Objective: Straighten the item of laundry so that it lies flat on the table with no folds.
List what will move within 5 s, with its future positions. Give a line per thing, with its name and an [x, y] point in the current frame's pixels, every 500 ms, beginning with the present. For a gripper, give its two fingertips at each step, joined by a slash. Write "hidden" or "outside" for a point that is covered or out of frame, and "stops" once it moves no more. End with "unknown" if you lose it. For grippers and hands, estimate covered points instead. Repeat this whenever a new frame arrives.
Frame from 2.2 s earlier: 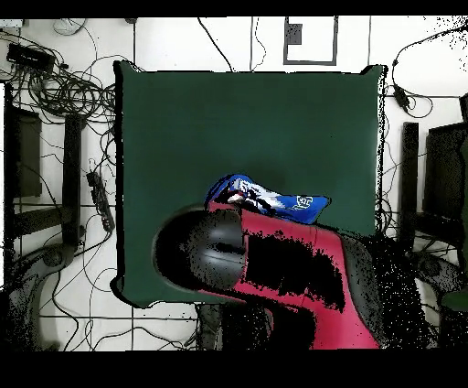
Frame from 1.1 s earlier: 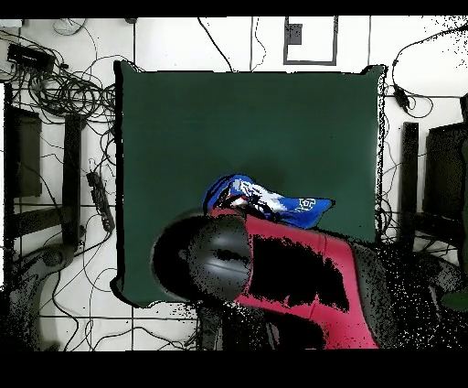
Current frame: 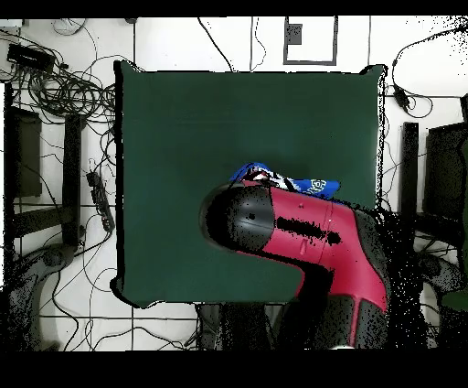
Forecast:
blue printed T-shirt: [279, 191] [267, 189] stops
gripper: [279, 193]/[279, 193] [269, 196]/[269, 196] [264, 200]/[266, 202] [257, 196]/[268, 208] [248, 193]/[261, 205] [239, 169]/[252, 181] [231, 140]/[244, 152] [221, 141]/[235, 152] [224, 155]/[236, 164] [232, 158]/[244, 168] [234, 159]/[246, 169]

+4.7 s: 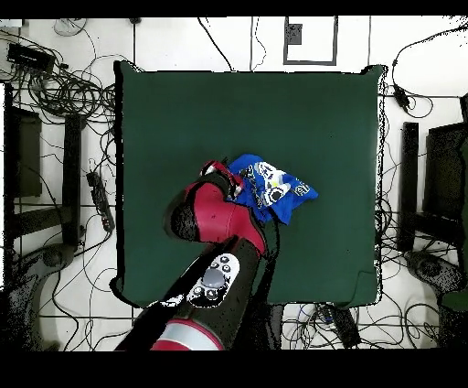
blue printed T-shirt: [263, 188] [263, 188] [263, 188] [263, 188] [263, 188] [263, 188] [263, 188] [263, 189] [262, 191] [258, 192] [245, 192]
gripper: [233, 159]/[245, 168] [237, 160]/[249, 169] [240, 166]/[251, 177] [218, 173]/[229, 184] [203, 176]/[214, 186] [213, 175]/[224, 185] [222, 175]/[232, 185] [229, 180]/[238, 190] [229, 179]/[238, 190] [223, 177]/[232, 188] [201, 175]/[209, 186]

